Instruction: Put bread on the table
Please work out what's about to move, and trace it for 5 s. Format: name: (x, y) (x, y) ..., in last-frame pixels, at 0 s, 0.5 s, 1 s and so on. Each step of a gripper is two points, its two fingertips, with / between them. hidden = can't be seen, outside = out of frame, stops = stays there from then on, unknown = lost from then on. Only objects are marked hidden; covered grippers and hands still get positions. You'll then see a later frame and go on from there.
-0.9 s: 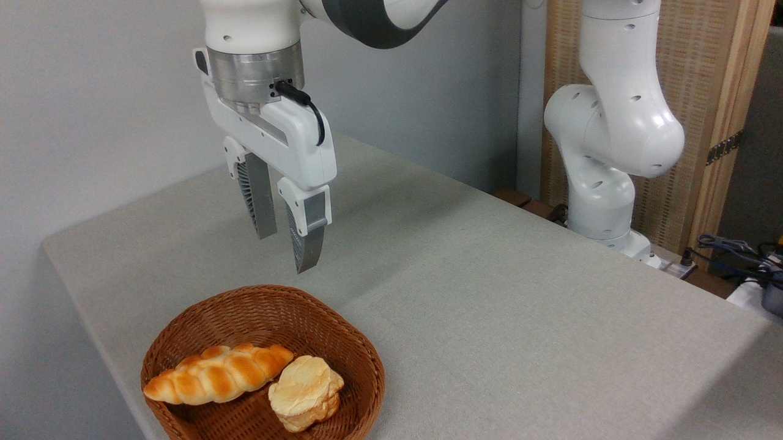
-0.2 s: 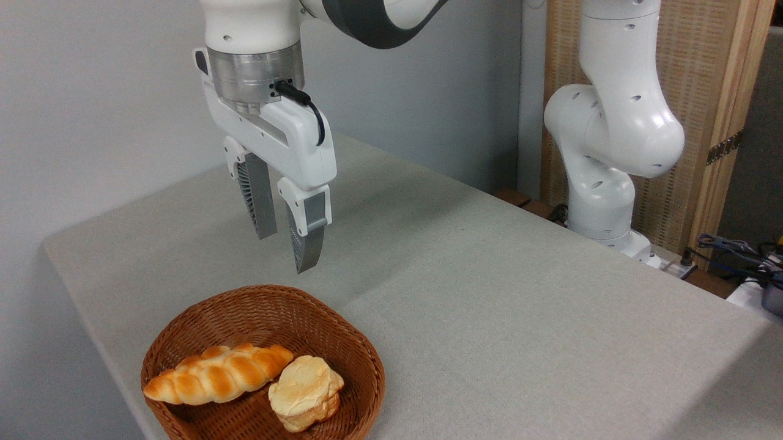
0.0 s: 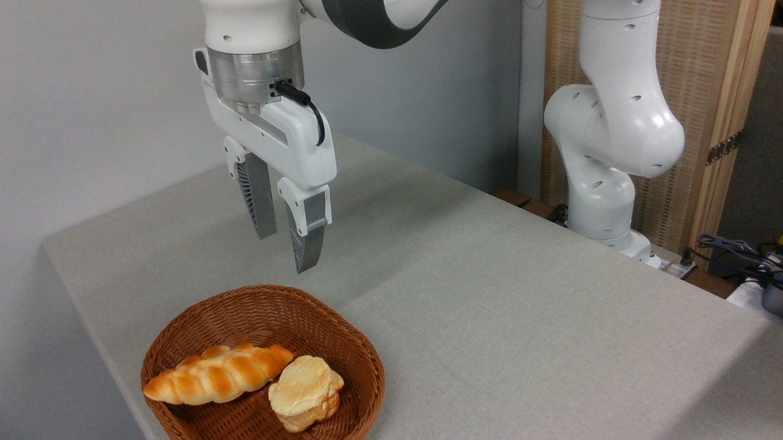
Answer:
robot gripper: (267, 236)/(306, 270) (267, 236)/(306, 270) (267, 236)/(306, 270) (251, 257)/(289, 293) (235, 278)/(272, 316) (220, 300)/(254, 341) (208, 328)/(234, 370) (202, 345)/(226, 388) (201, 355)/(224, 398) (201, 362)/(222, 399) (203, 365)/(219, 393)

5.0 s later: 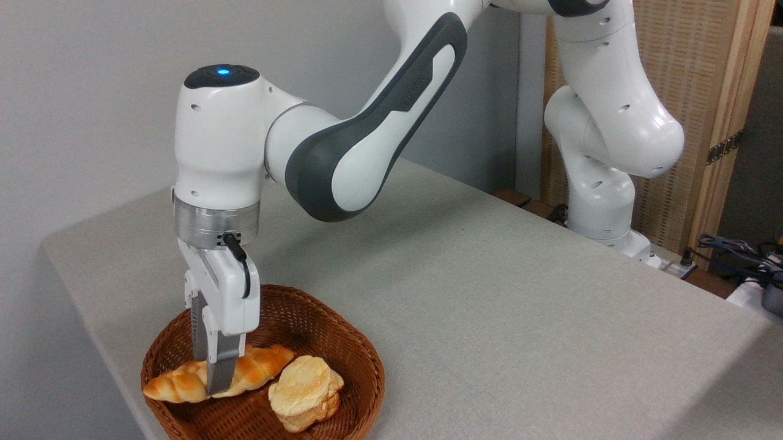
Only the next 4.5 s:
long golden croissant bread: (218, 374) (206, 342) (225, 293) (284, 262) (314, 247) (343, 248) (352, 254) (359, 274) stops
robot gripper: (203, 365)/(219, 392) (191, 329)/(206, 355) (207, 278)/(227, 303) (264, 251)/(286, 272) (292, 238)/(314, 257) (322, 242)/(343, 259) (327, 242)/(350, 261) (322, 239)/(352, 264) (295, 241)/(327, 270) (279, 252)/(314, 282)

